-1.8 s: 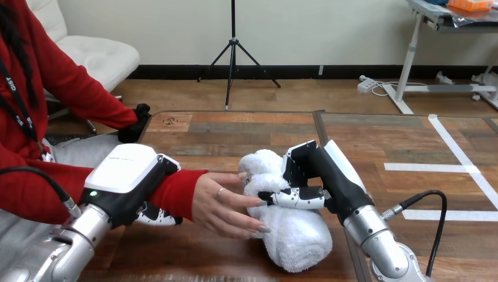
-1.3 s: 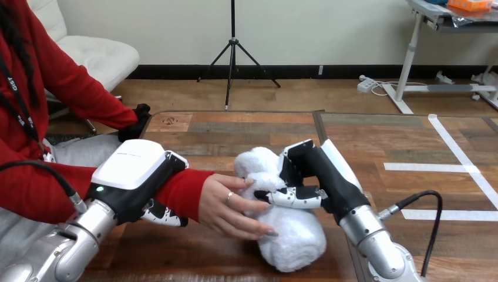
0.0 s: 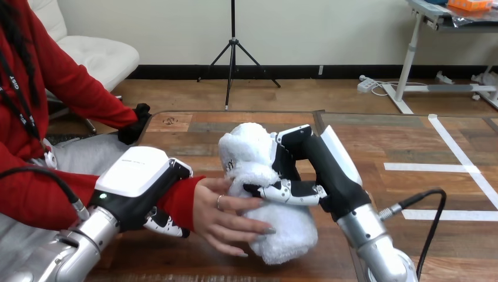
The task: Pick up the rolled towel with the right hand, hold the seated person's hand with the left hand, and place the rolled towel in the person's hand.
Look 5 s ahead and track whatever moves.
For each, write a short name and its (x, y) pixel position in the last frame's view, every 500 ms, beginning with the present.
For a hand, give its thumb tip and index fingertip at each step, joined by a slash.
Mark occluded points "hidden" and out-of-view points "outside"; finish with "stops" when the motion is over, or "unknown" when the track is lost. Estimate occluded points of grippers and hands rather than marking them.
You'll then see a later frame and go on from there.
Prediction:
rolled white towel: (267, 195) (268, 201) (269, 204) (267, 194) (261, 181) (252, 174) (243, 168) (233, 167) (229, 162) (228, 157) (230, 154)
left robot hand: (187, 233)/(189, 183) (187, 236)/(191, 185) (188, 237)/(193, 186) (192, 237)/(196, 186) (196, 233)/(201, 182) (199, 231)/(202, 180) (202, 229)/(202, 176) (205, 227)/(205, 175) (208, 225)/(207, 171) (212, 220)/(212, 164) (217, 216)/(218, 157)
right robot hand: (244, 188)/(262, 162) (244, 196)/(264, 168) (244, 201)/(263, 171) (240, 194)/(262, 162) (235, 185)/(260, 151) (227, 181)/(252, 144) (218, 177)/(245, 139) (207, 178)/(236, 136) (200, 174)/(229, 131) (198, 168)/(227, 125) (204, 163)/(233, 122)
human hand (bare, person's right) on the left: (235, 181)/(263, 203) (233, 188)/(262, 211) (233, 191)/(265, 217) (230, 185)/(258, 210) (223, 176)/(254, 202) (213, 173)/(245, 198) (201, 170)/(236, 195) (195, 171)/(228, 196) (194, 170)/(226, 194) (195, 167)/(225, 190) (196, 165)/(229, 187)

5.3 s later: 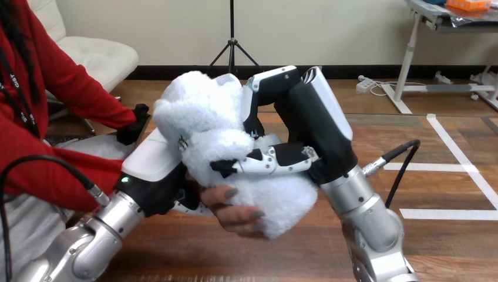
rolled white towel: (232, 154) (227, 159) (226, 162) (228, 164) (230, 165) (233, 168) (236, 171) (238, 171) (240, 166) (236, 165) (231, 168)
left robot hand: (221, 213)/(224, 153) (229, 212)/(240, 138) (235, 209)/(258, 125) (240, 206)/(266, 120) (246, 203)/(274, 115) (249, 203)/(276, 115) (249, 206)/(274, 117) (249, 211)/(267, 112) (249, 217)/(257, 104) (250, 223)/(248, 105) (252, 229)/(242, 109)
right robot hand: (211, 166)/(237, 119) (216, 180)/(226, 111) (221, 176)/(205, 107) (230, 175)/(208, 104) (240, 173)/(210, 101) (245, 176)/(214, 104) (249, 177)/(212, 91) (258, 170)/(213, 58) (269, 155)/(230, 21) (274, 146)/(246, 11) (273, 143)/(257, 7)
human hand (bare, person's right) on the left: (200, 168)/(237, 192) (198, 189)/(247, 211) (195, 222)/(255, 221) (205, 231)/(263, 224) (214, 241)/(272, 227) (223, 250)/(280, 232) (230, 257)/(287, 232) (242, 259)/(295, 224) (260, 254)/(305, 204) (277, 241)/(313, 187) (284, 234)/(311, 177)

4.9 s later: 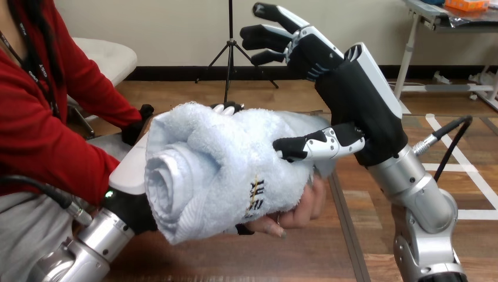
rolled white towel: (232, 168) (226, 167) (221, 153) (223, 132) (252, 154) (269, 167) (257, 146) (251, 146) (232, 135) (211, 128) (195, 126)
left robot hand: (252, 228)/(243, 108) (250, 230)/(238, 114) (248, 230)/(233, 117) (246, 229)/(231, 119) stops
right robot hand: (274, 144)/(254, 9) (271, 140)/(270, 2) (270, 137)/(278, 1) (271, 140)/(279, 3) (273, 141)/(280, 7) (274, 141)/(279, 9) (274, 143)/(279, 16) (277, 143)/(281, 22) (278, 142)/(281, 22) (280, 141)/(283, 22) (281, 140)/(285, 18)
human hand (bare, person's right) on the left: (284, 235)/(313, 178) (283, 227)/(304, 173) (281, 211)/(298, 162) (273, 195)/(293, 154) (260, 197)/(284, 168) (257, 203)/(280, 175) (261, 192)/(272, 162) (244, 178)/(261, 156) (231, 168)/(242, 145) (220, 161)/(223, 137) (218, 158)/(209, 132)

